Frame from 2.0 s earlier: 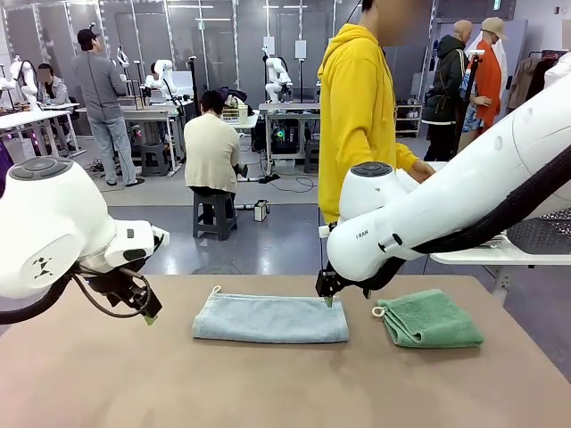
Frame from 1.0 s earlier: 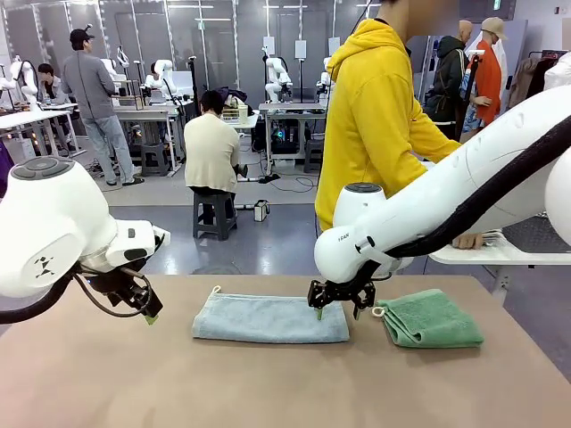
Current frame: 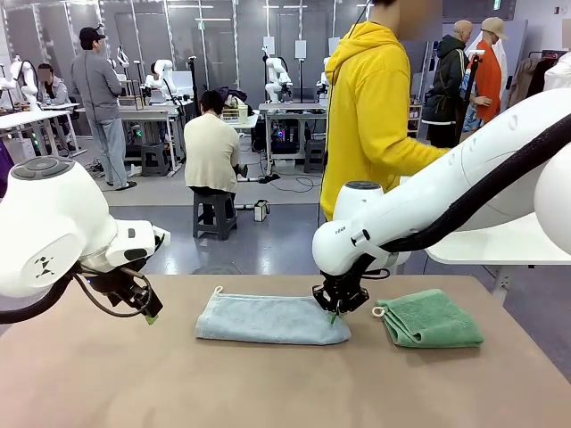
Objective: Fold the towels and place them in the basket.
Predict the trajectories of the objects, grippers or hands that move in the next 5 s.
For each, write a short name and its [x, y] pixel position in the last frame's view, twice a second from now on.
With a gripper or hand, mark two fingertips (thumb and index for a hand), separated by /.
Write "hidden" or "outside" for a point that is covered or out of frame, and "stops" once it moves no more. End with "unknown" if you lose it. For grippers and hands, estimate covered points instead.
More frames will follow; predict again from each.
light blue towel: [273, 319] [275, 318] [293, 313] [293, 313] [281, 315] [271, 316] [265, 317] stops
hand on the left: outside outside outside outside [387, 224]/[378, 233] [371, 234]/[365, 240] [368, 237]/[362, 242] [369, 236]/[361, 244] [360, 243]/[352, 251] [352, 251]/[344, 258] outside
robot's right gripper: [337, 321]/[334, 320] [337, 314]/[335, 314] [356, 292]/[354, 292] [337, 281]/[335, 281] [302, 285]/[300, 285] [268, 292]/[266, 292] [259, 298]/[241, 295] [264, 291]/[232, 284] [267, 289]/[232, 280] [279, 288]/[244, 279] [312, 281]/[277, 270]

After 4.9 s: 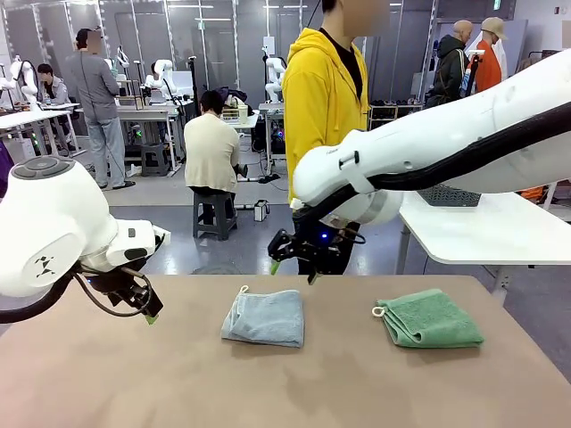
light blue towel: [265, 318] [265, 318] [265, 318] [265, 318] [265, 318] [265, 318] [265, 318] [264, 317] [263, 314] [261, 311] [311, 300]
hand on the left: outside outside outside outside [241, 241]/[233, 240] [255, 240]/[250, 242] [284, 244]/[278, 243] [288, 248]/[282, 246] [280, 252]/[274, 249] [272, 255]/[266, 252] [271, 256]/[266, 254]
hand on the right: outside outside outside outside [327, 226]/[331, 230] [342, 241]/[347, 243] outside outside outside outside outside
robot's right gripper: [306, 282]/[272, 271] [304, 283]/[269, 273] [304, 284]/[269, 273] [306, 283]/[272, 271] [319, 303]/[290, 283] [319, 320]/[295, 297] [304, 322]/[283, 299] [291, 318]/[278, 303] [283, 313]/[281, 310] [285, 295]/[284, 294] [323, 265]/[322, 264]

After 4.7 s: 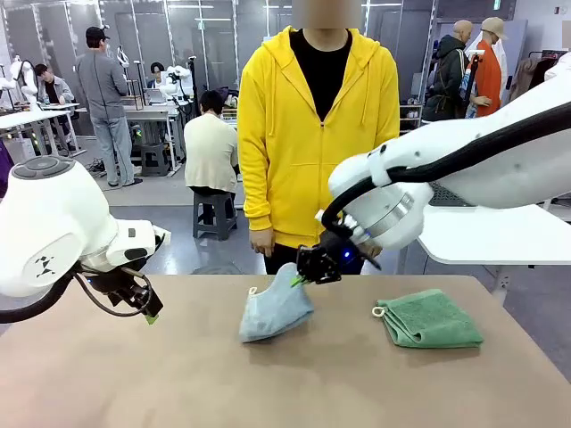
light blue towel: [277, 307] [333, 296] [377, 291] [404, 298] [418, 307] [420, 313] [420, 314] [420, 314] [428, 277] [434, 229] [436, 191]
green towel: [429, 320] [429, 320] [429, 320] [429, 320] [429, 321] [429, 322] [429, 322] [429, 322] [436, 287] [441, 240] [441, 200]
hand on the left: [270, 256]/[265, 253] [272, 256]/[266, 254] [274, 257]/[268, 255] [278, 257]/[272, 255] [282, 256]/[275, 254] [283, 254]/[277, 252] [283, 246]/[277, 244] [288, 233]/[281, 231] [290, 239]/[284, 237] [324, 226]/[321, 226] [382, 193]/[385, 197]
hand on the right: [368, 255]/[374, 257] outside outside [368, 251]/[371, 257] [371, 251]/[373, 256] [373, 253]/[374, 258] [409, 261]/[418, 270] [434, 287]/[456, 296] outside outside outside
robot's right gripper: [297, 283]/[295, 282] [343, 264]/[341, 263] [390, 261]/[389, 261] [424, 269]/[422, 269] [457, 289]/[432, 283] [468, 289]/[437, 285] [470, 286]/[432, 281] [471, 286]/[433, 281] [471, 286]/[433, 281] [469, 276]/[432, 273] [467, 247]/[437, 253]

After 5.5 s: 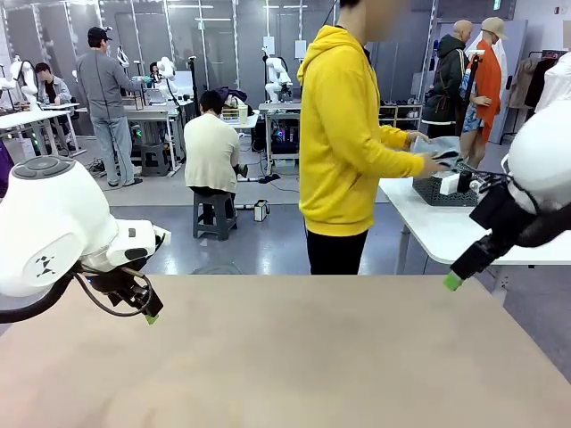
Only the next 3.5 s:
light blue towel: [437, 152] [442, 162] [447, 172] stops
hand on the left: [441, 160]/[450, 169] [443, 169]/[447, 180] [445, 178]/[444, 191] [420, 203]/[416, 214] [389, 231]/[381, 239] [369, 246]/[357, 252] [355, 248]/[342, 253] [344, 245]/[333, 249]
hand on the right: [418, 141]/[429, 141] [422, 148]/[434, 148] [426, 155]/[439, 155] outside outside outside outside outside

